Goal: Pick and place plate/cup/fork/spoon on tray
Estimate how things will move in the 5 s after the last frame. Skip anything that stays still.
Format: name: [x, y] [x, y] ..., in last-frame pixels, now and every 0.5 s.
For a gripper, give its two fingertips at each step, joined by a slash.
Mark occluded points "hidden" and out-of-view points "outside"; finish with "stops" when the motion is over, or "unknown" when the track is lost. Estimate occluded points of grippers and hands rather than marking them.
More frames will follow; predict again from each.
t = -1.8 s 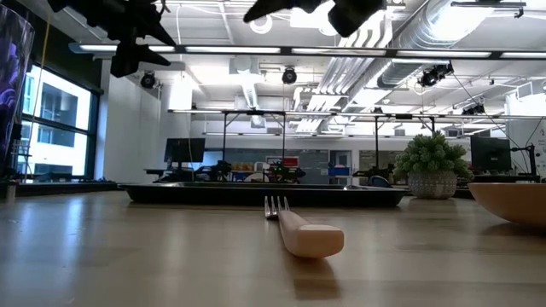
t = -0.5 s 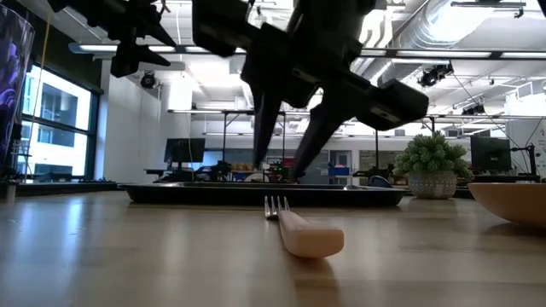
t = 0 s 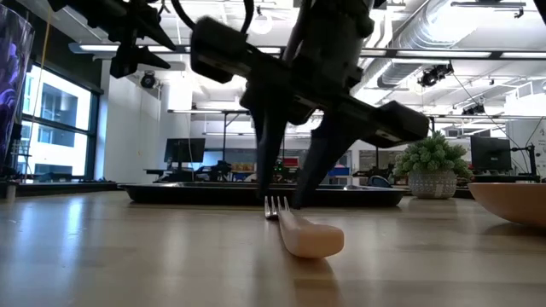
fork with peach handle: [303, 230] [314, 230] [324, 230] [325, 230] [305, 223] [320, 151] [336, 79] [349, 71] [342, 102] [349, 138] [343, 159]
robot's right gripper: [266, 197]/[295, 207] [276, 220]/[305, 227] [296, 229]/[300, 230] [296, 227]/[297, 227] [274, 210]/[275, 210] [281, 133]/[282, 134] [322, 81]/[323, 81] [344, 71]/[345, 71] [333, 98]/[333, 98] [333, 139]/[333, 139] [334, 153]/[335, 153]

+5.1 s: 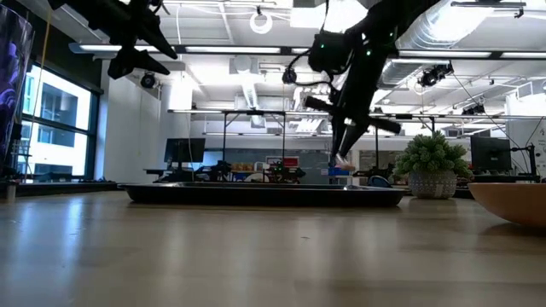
fork with peach handle: [342, 163] [341, 185] [340, 191] stops
robot's right gripper: [334, 158]/[335, 158] [334, 183]/[335, 183] [337, 195]/[337, 196] [334, 195]/[340, 196] [330, 193]/[341, 195] [336, 183]/[347, 184] [345, 174]/[356, 175] [349, 187]/[360, 188] [352, 192]/[363, 193] [353, 197]/[363, 197] [351, 196]/[356, 197]

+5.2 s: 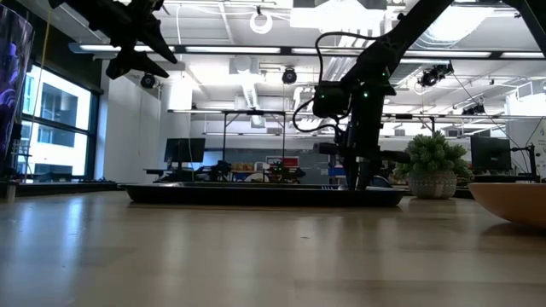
robot's left gripper: [169, 77]/[176, 65] [169, 77]/[176, 65] [169, 77]/[176, 65] [169, 77]/[176, 65] [169, 77]/[176, 65] [169, 77]/[176, 65] [169, 77]/[176, 65] [169, 77]/[176, 65] [169, 77]/[177, 65] [177, 68]/[183, 58] [184, 42]/[186, 30]
robot's right gripper: [351, 196]/[356, 197] [351, 196]/[356, 197] [351, 196]/[356, 197] [350, 196]/[357, 197] [349, 196]/[356, 197] [352, 197]/[360, 197] [351, 197]/[358, 198] [350, 194]/[357, 195] [348, 173]/[355, 175] [332, 119]/[338, 122] [324, 90]/[330, 95]

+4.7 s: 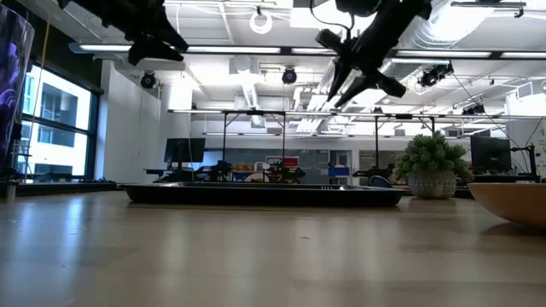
purple textured cup: [7, 98] [7, 98] [7, 98] [7, 98] [7, 98] [7, 98] [8, 100] [12, 105] [15, 110] [49, 102] [123, 92]
robot's left gripper: [184, 60]/[188, 50] [177, 19]/[177, 7] outside outside [79, 3]/outside [40, 20]/outside [27, 41]/outside [33, 67]/[0, 51] [21, 66]/[16, 64] [69, 67]/[69, 67] [131, 68]/[131, 68]
robot's right gripper: [328, 103]/[334, 107] [320, 80]/[326, 85] [316, 72]/[322, 78] [315, 81]/[321, 87] [316, 87]/[321, 93] [316, 88]/[321, 93] [316, 88]/[321, 93] [316, 87]/[321, 93] [316, 87]/[321, 93] [314, 85]/[319, 91] [309, 80]/[314, 86]

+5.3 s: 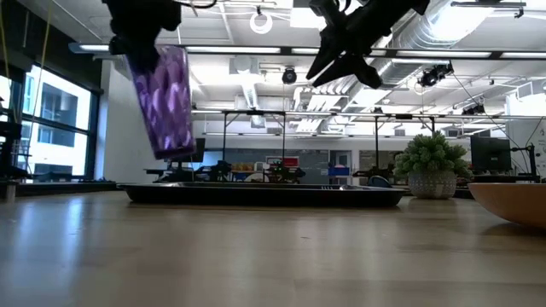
purple textured cup: [164, 101] [191, 119] [193, 147] [194, 151] [194, 154] stops
robot's left gripper: [155, 79]/[155, 79] [183, 94]/[183, 94] [186, 124]/[186, 124] [189, 132]/[190, 132] [187, 132]/[187, 132] [186, 133]/[187, 132] [185, 133]/[188, 132] [185, 125]/[188, 125] [183, 104]/[187, 103] [196, 71]/[199, 68] [203, 64]/[206, 60]
robot's right gripper: [308, 79]/[312, 85] [306, 80]/[311, 86] [308, 85]/[313, 90] [308, 85]/[313, 90] [308, 85]/[313, 90] [308, 85]/[313, 90] [308, 85]/[313, 90] [308, 85]/[313, 90] [308, 84]/[313, 89] [340, 97]/[344, 102] [424, 102]/[425, 108]

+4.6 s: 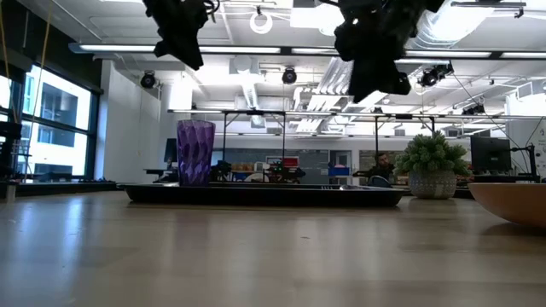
orange plate: [531, 203] [531, 203] [531, 203] [531, 203] [531, 203] [531, 203] [530, 204] [525, 207] [493, 202] [419, 181] [316, 121]
robot's left gripper: [197, 70]/[201, 67] [204, 63]/[207, 59] [209, 56]/[212, 51] [211, 52]/[214, 47] [211, 52]/[214, 48] [211, 52]/[214, 48] [210, 53]/[213, 48] [210, 53]/[213, 48] [210, 53]/[214, 48] [206, 62]/[209, 58] [200, 69]/[203, 66]
robot's right gripper: [349, 95]/[352, 101] [434, 100]/[433, 106] [481, 97]/[466, 105] [471, 119]/[451, 124] [481, 169]/[455, 171] [483, 195]/[456, 196] [497, 212]/[468, 213] [492, 212]/[491, 212] [448, 187]/[448, 187] [379, 152]/[379, 152] [315, 109]/[315, 109]

